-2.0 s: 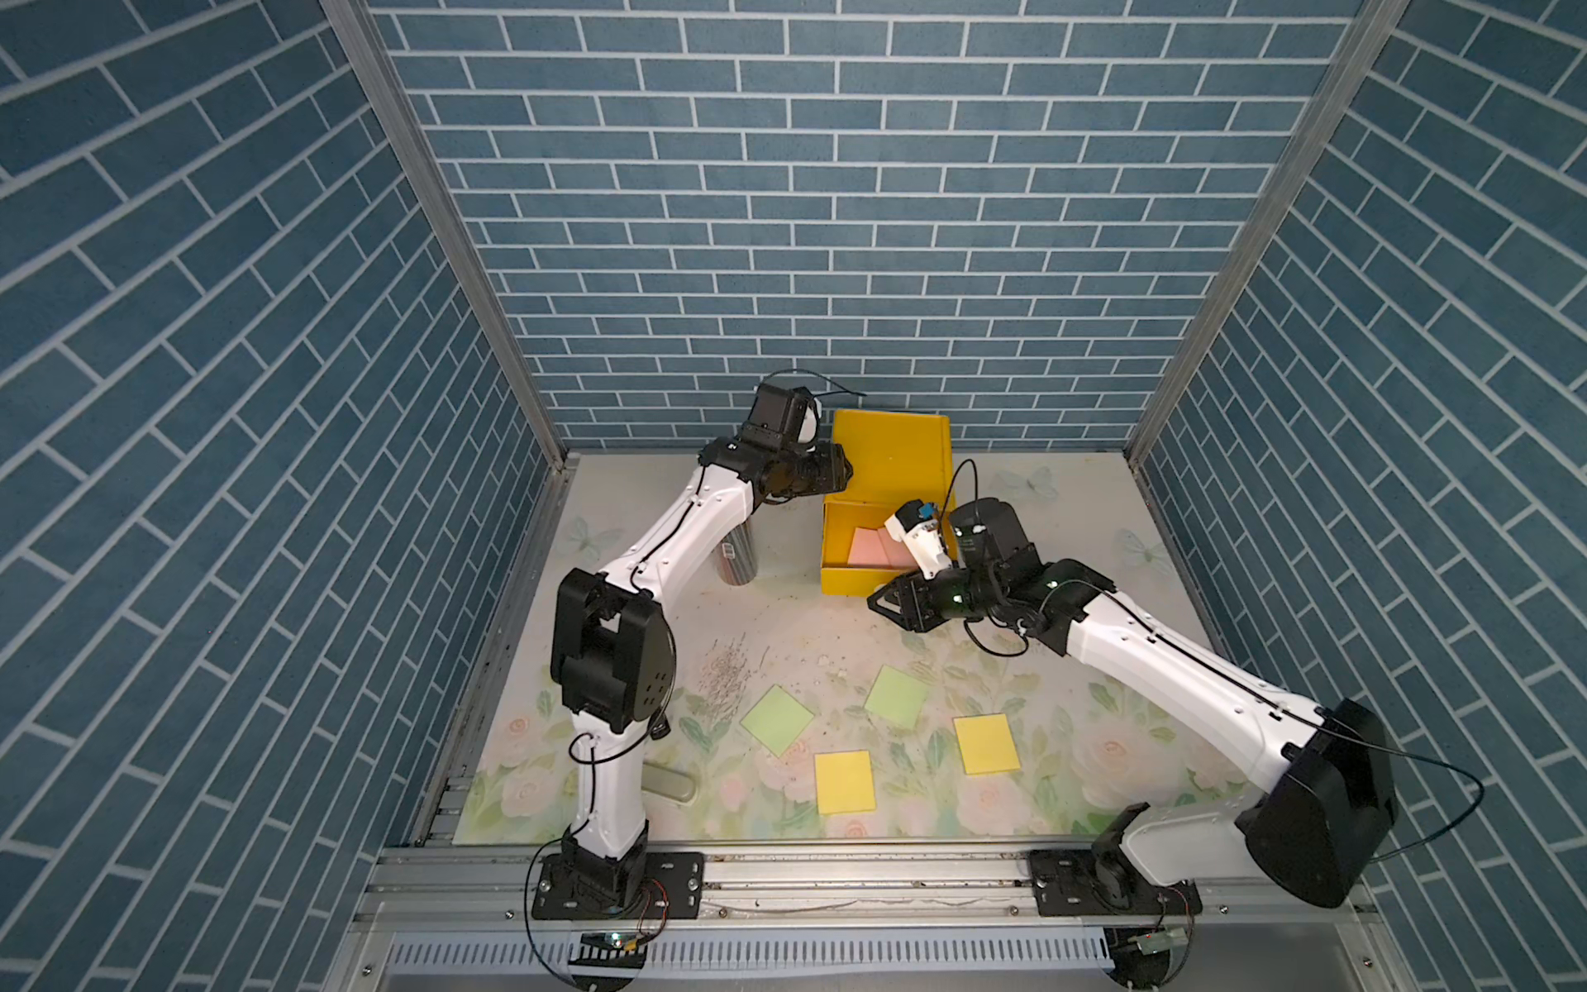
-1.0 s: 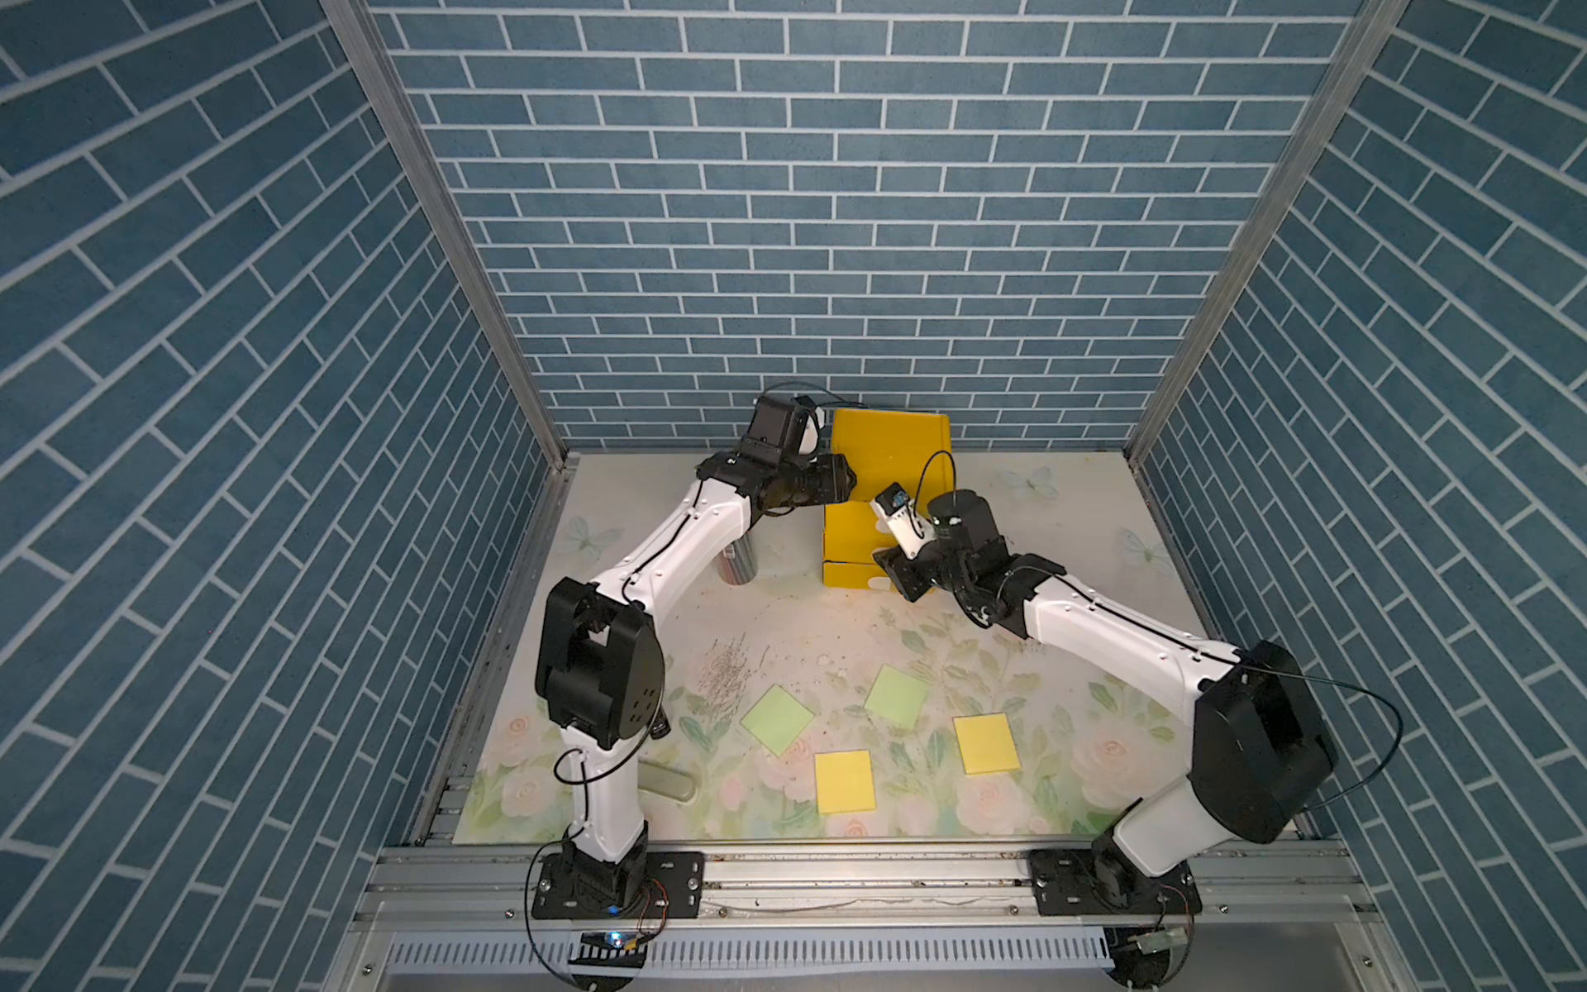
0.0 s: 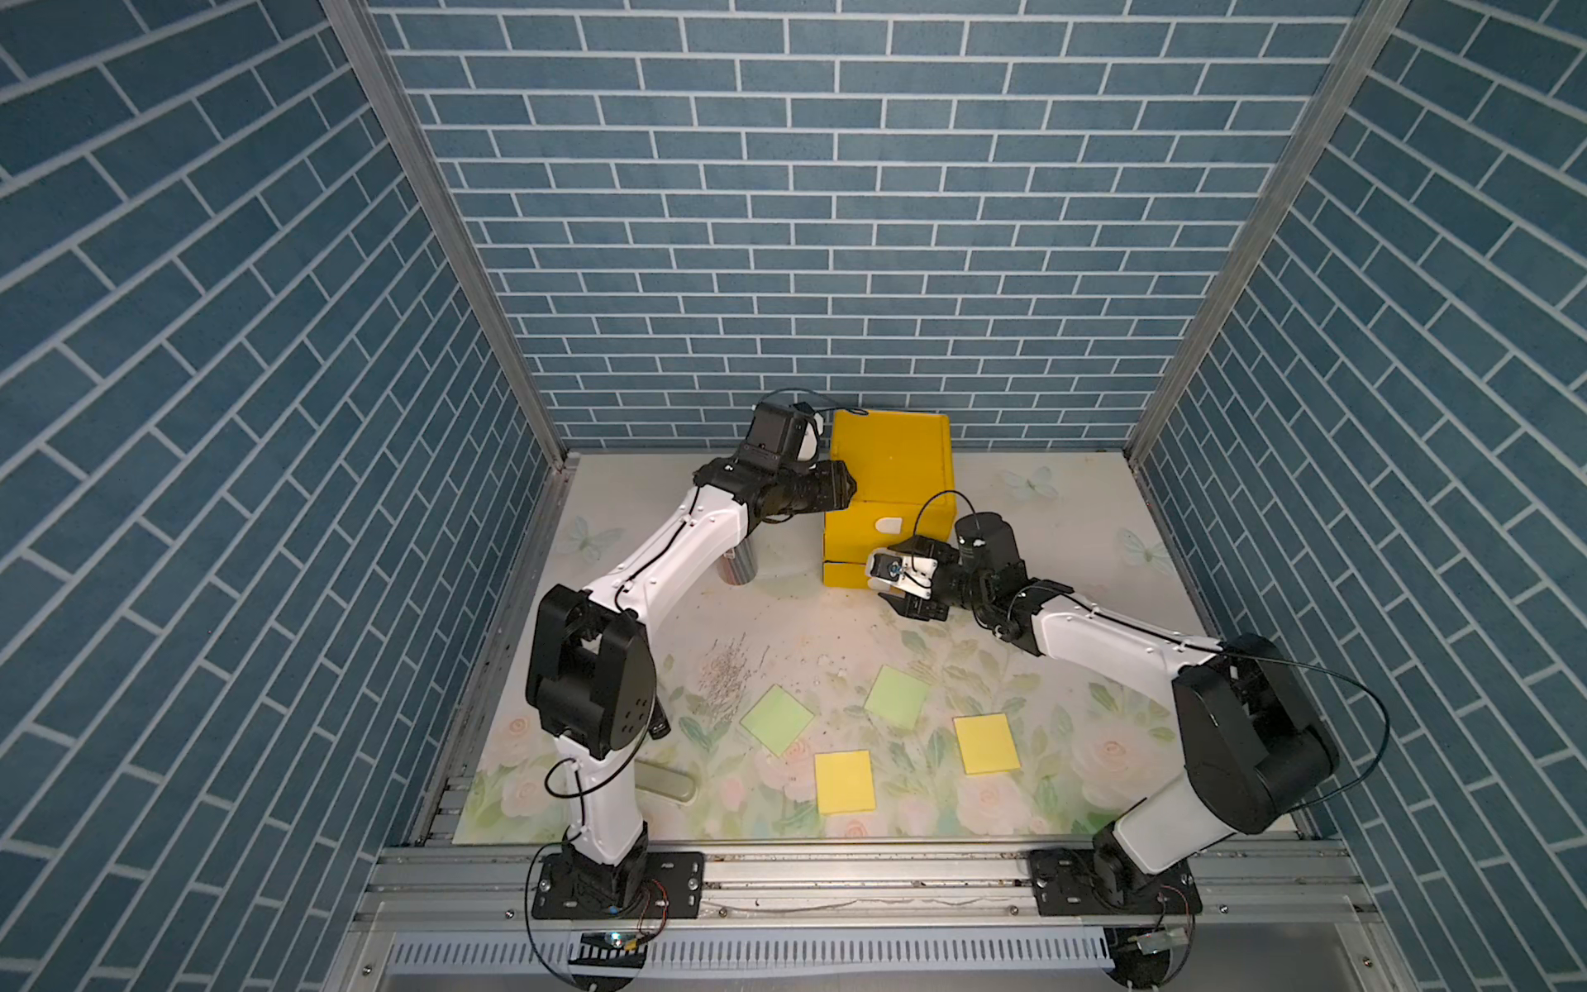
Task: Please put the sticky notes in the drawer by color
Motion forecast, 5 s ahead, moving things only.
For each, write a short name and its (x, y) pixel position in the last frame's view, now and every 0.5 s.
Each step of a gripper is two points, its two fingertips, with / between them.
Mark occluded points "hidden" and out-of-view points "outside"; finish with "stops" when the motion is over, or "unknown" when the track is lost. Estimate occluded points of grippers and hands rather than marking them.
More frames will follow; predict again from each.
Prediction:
yellow middle drawer: (885, 553) (885, 553) (885, 553) (883, 571) (880, 585) stops
robot's left gripper: (822, 490)/(855, 486) (824, 489)/(857, 485) (824, 490)/(857, 486) (825, 490)/(857, 486) (825, 490)/(858, 486) (824, 492)/(867, 486) (762, 451)/(828, 451) (720, 619)/(786, 629) (729, 683)/(793, 698) (745, 704)/(805, 723) (752, 713)/(810, 733)
robot's right gripper: (881, 592)/(891, 549) (879, 580)/(889, 539) (876, 581)/(882, 549) (875, 634)/(879, 600) (875, 661)/(880, 625) (868, 651)/(875, 614) (887, 612)/(915, 562) (905, 632)/(935, 587) (901, 636)/(932, 594) stops

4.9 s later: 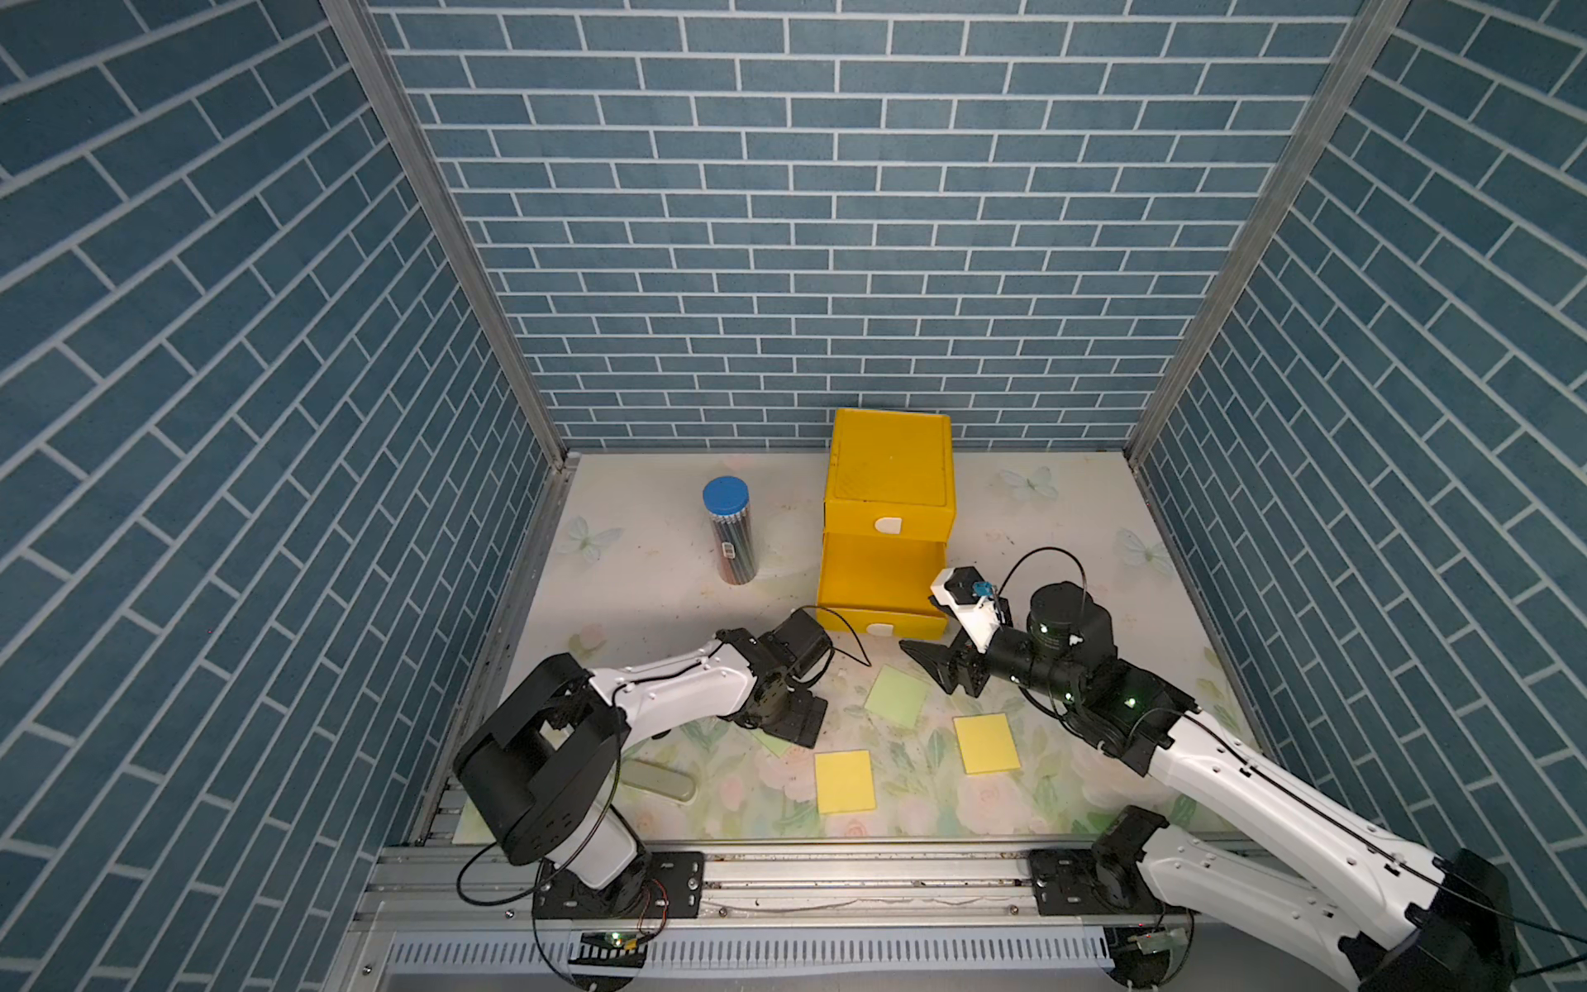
green sticky note pad: (779, 719) (779, 719) (779, 719) hidden hidden hidden (858, 590) stops
robot's left gripper: (751, 713)/(810, 732) (757, 717)/(815, 740) (766, 720)/(815, 739) (766, 695)/(817, 713) (793, 636)/(846, 653) (837, 571)/(889, 589) (832, 577)/(884, 596) (846, 567)/(901, 586) (826, 546)/(889, 563) (734, 562)/(800, 567) (732, 577)/(794, 583)
robot's right gripper: (901, 643)/(930, 602) (903, 644)/(931, 603) (903, 644)/(930, 604) (914, 642)/(943, 604) (957, 614)/(996, 592) (959, 619)/(996, 598) (958, 631)/(994, 608) (935, 649)/(969, 626) (887, 707)/(922, 678) stops

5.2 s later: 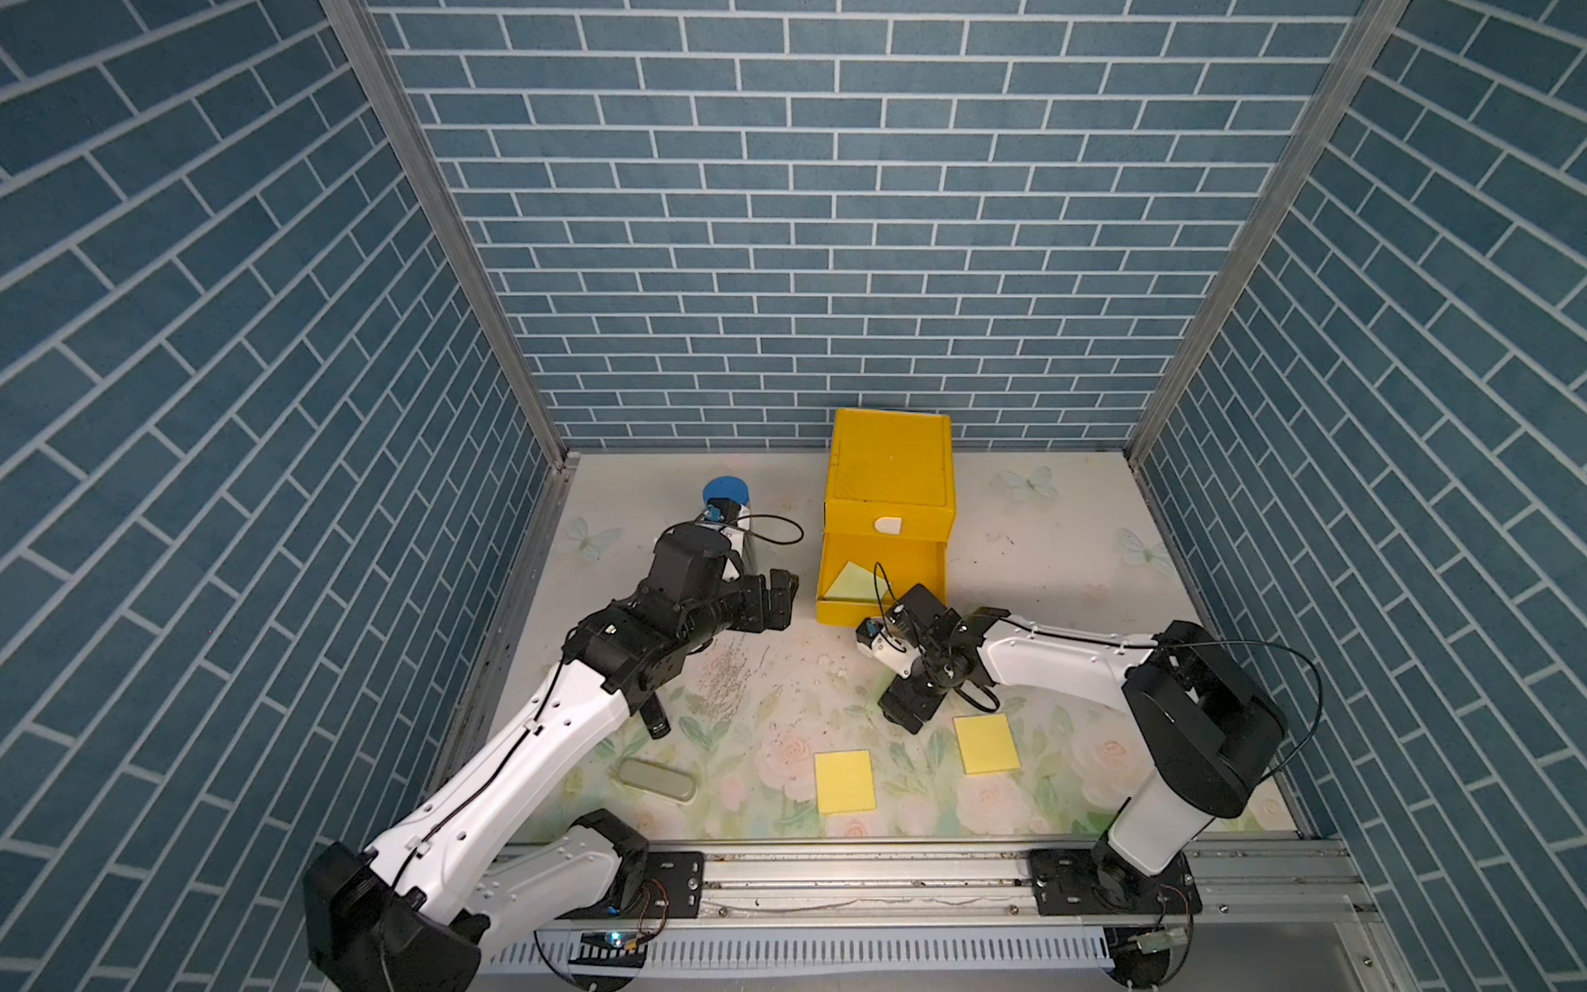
green sticky note pad: (898, 697) (898, 697) (898, 697) (895, 697) (891, 695) (887, 650) (884, 594) (895, 571) (893, 577) stops
robot's left gripper: (735, 576)/(796, 581) (737, 577)/(799, 583) (737, 577)/(798, 583) (736, 577)/(798, 583) (735, 584)/(796, 590) (744, 588)/(803, 593) (742, 574)/(803, 579) (767, 584)/(826, 592) (778, 587)/(837, 596) (797, 535)/(859, 543) (822, 428)/(871, 427)
robot's right gripper: (889, 716)/(919, 673) (893, 715)/(919, 677) (890, 722)/(918, 678) (890, 721)/(915, 681) (891, 725)/(916, 686) (882, 705)/(908, 667) (874, 631)/(905, 596) (897, 599)/(932, 573) (895, 591)/(933, 567) (897, 572)/(939, 550) (876, 641)/(904, 618)

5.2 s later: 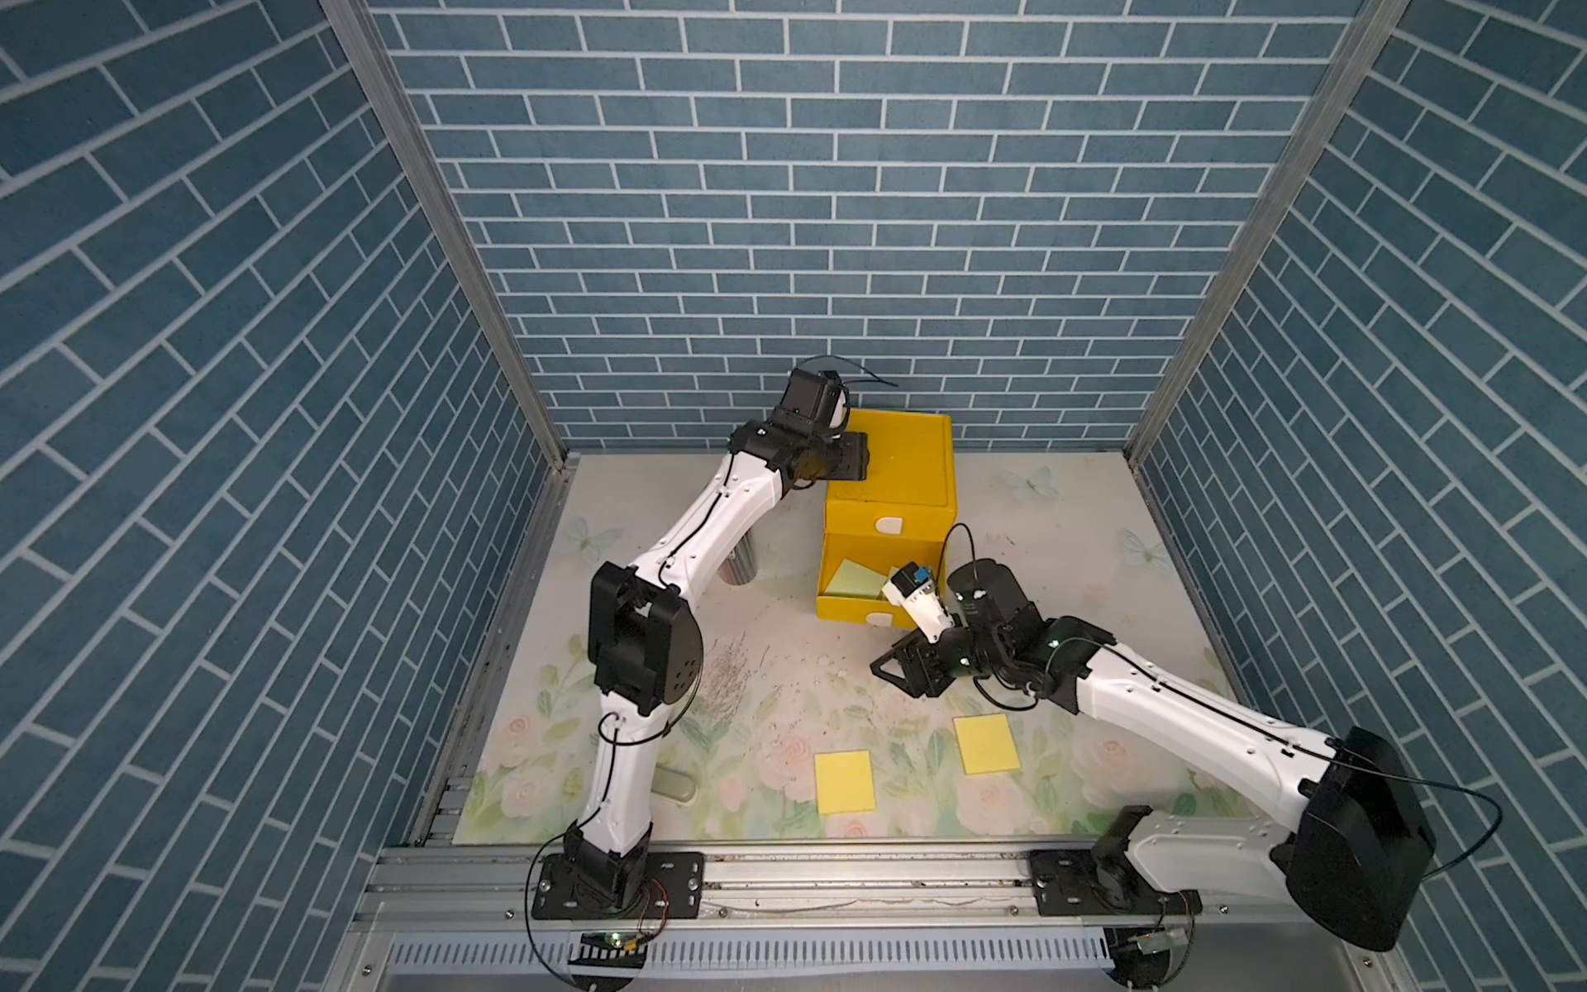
yellow bottom drawer: hidden (880, 575) (880, 575) (880, 575) (880, 575) (880, 575) (880, 575) (876, 605) (877, 617) (885, 618) (890, 618)
robot's left gripper: (831, 456)/(868, 456) (829, 468)/(867, 469) (830, 470)/(868, 472) (830, 473)/(876, 475) (830, 475)/(876, 477) (830, 476)/(876, 478) (830, 476)/(876, 479) (831, 478)/(876, 480) (831, 481)/(879, 483) (846, 461)/(902, 460) (801, 515)/(859, 517)
robot's right gripper: (872, 668)/(894, 650) (864, 616)/(888, 600) (864, 574)/(889, 556) (881, 600)/(917, 560) (875, 621)/(890, 573) (872, 615)/(882, 569) (873, 620)/(880, 577) (867, 684)/(871, 641) (865, 704)/(872, 656) (856, 652)/(880, 609) (923, 674)/(969, 664)

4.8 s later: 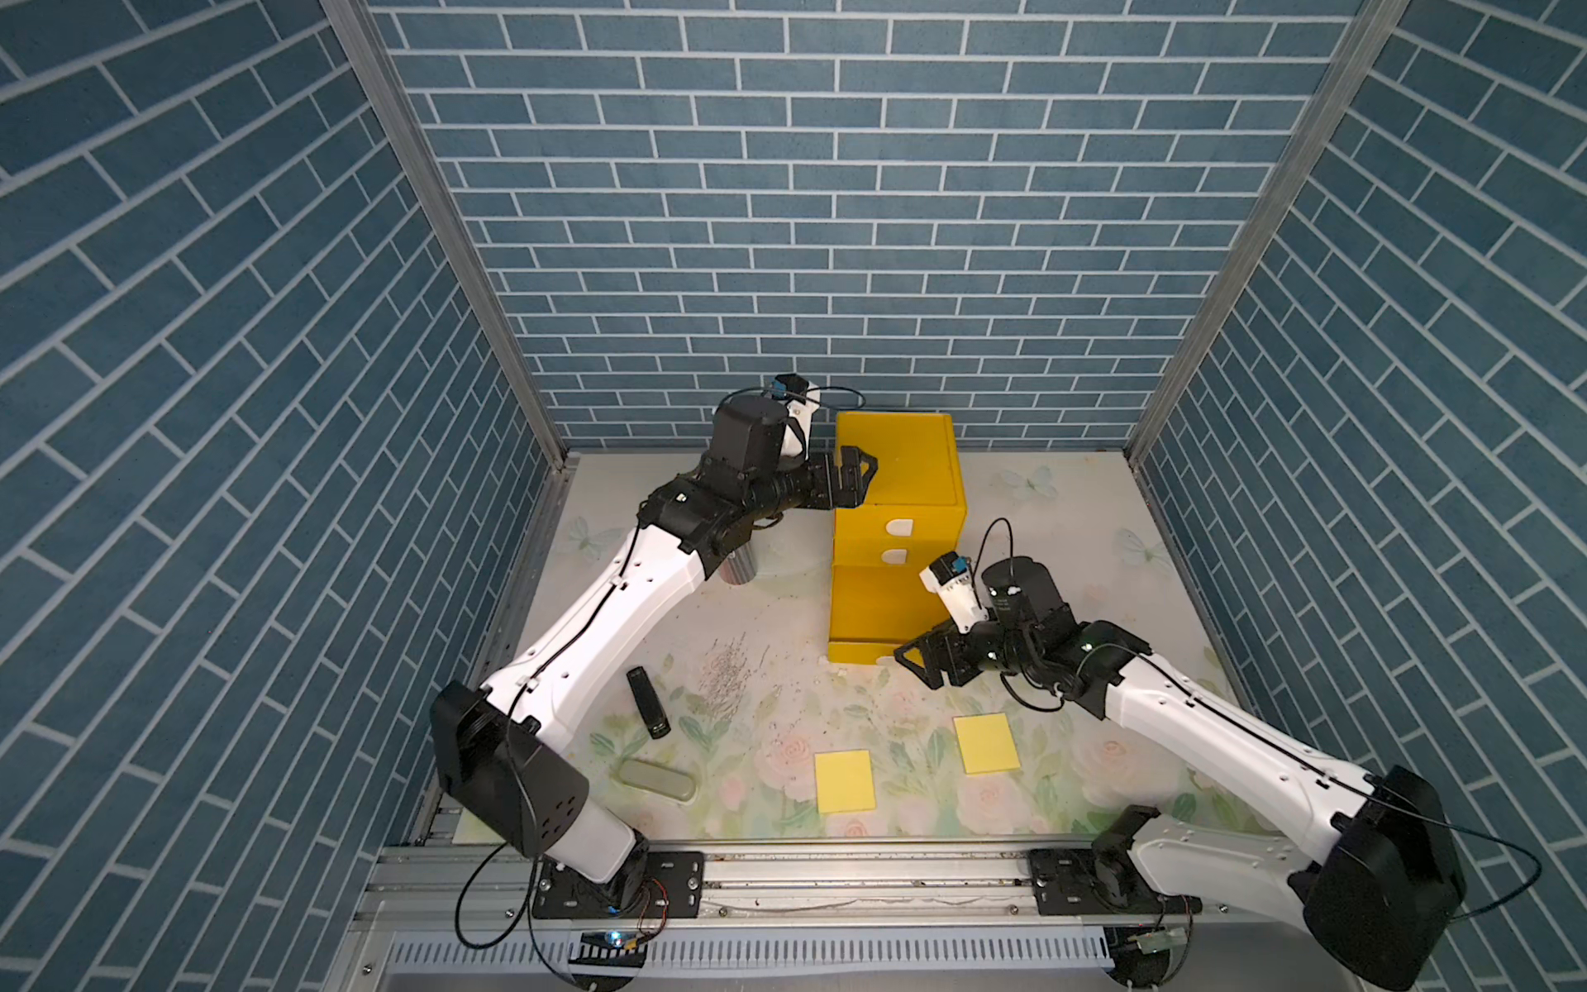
yellow sticky note pad: (987, 744) (987, 744) (987, 744) (984, 738) (960, 696) (918, 625) stops
robot's left gripper: (816, 463)/(876, 464) (782, 541)/(841, 547) (787, 558)/(844, 566) (791, 568)/(846, 575) (786, 616)/(839, 621) (784, 631)/(838, 636) (790, 674)/(848, 688) (793, 737)/(855, 760) (813, 766)/(876, 793) (813, 782)/(877, 807) (816, 785)/(871, 806)
robot's right gripper: (896, 653)/(934, 632) (960, 734)/(1019, 728) (958, 761)/(1020, 756) (965, 763)/(1016, 754) (938, 698)/(984, 692) (888, 634)/(931, 626) (890, 630)/(934, 621) (888, 630)/(938, 621) (894, 627)/(943, 618) (904, 648)/(954, 637) (908, 643)/(959, 633)

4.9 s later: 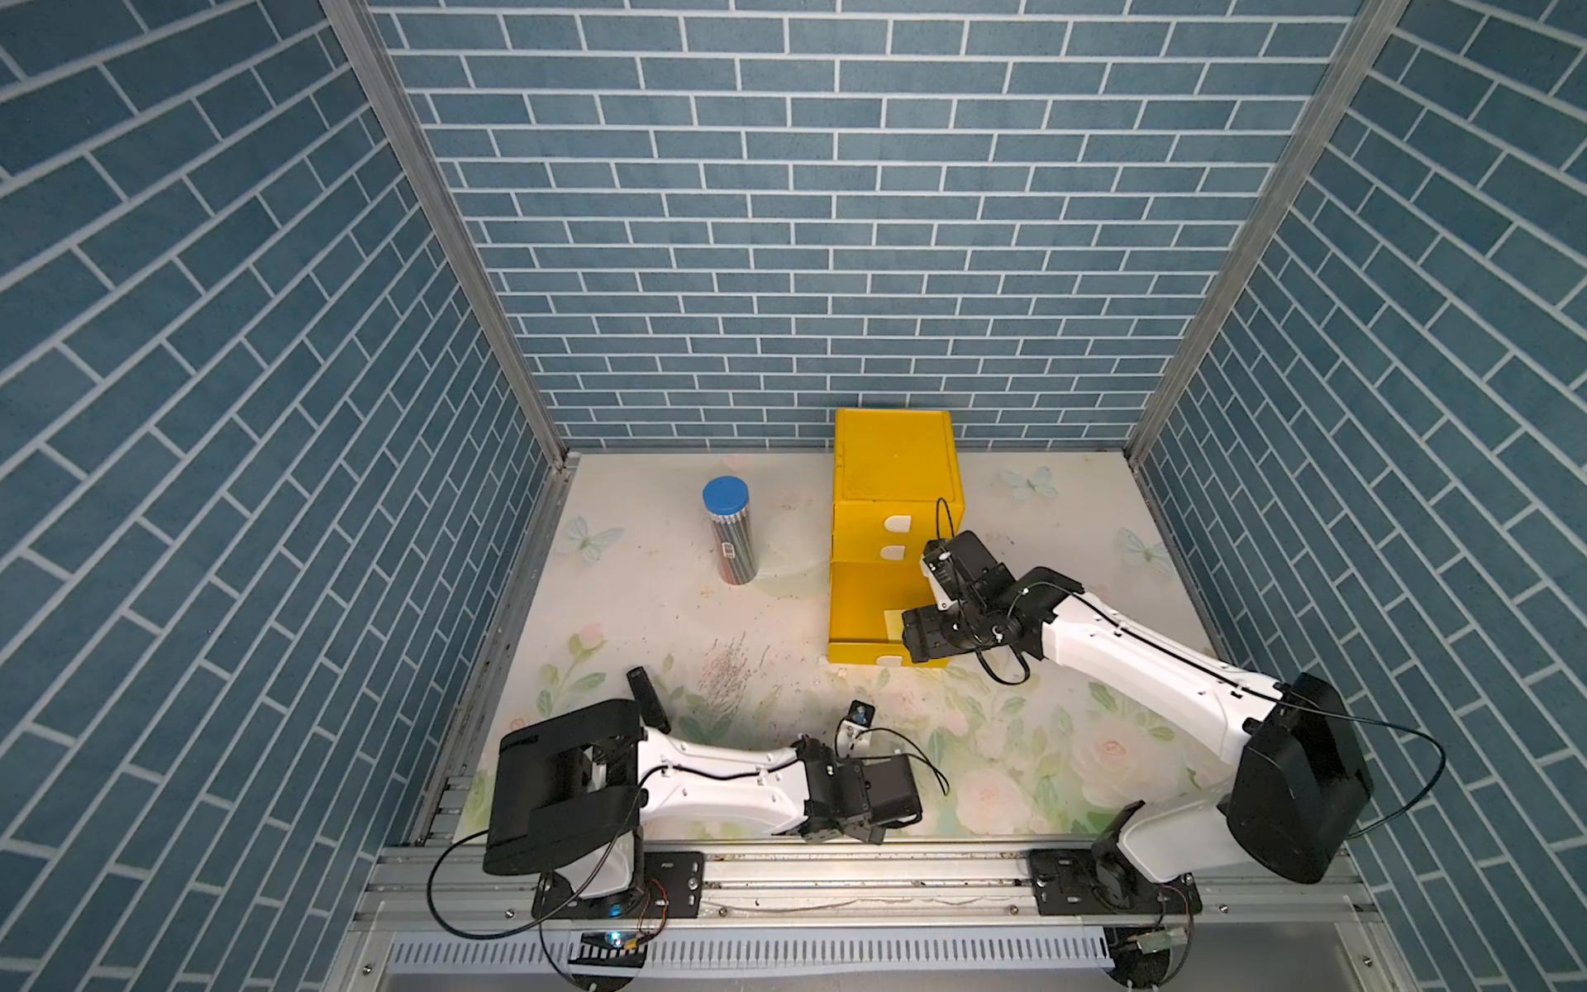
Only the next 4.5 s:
robot's left gripper: (815, 784)/(873, 806) (814, 781)/(871, 803) (812, 743)/(868, 765) (827, 701)/(886, 723) (805, 746)/(870, 762) (815, 752)/(880, 763) (804, 753)/(868, 764) (815, 753)/(867, 763) (809, 729)/(861, 738) (833, 631)/(886, 640)
robot's right gripper: (905, 639)/(956, 629) (913, 644)/(964, 634) (927, 650)/(979, 641) (939, 652)/(990, 644) (940, 666)/(993, 658) (942, 675)/(994, 667) (945, 684)/(997, 675) stops

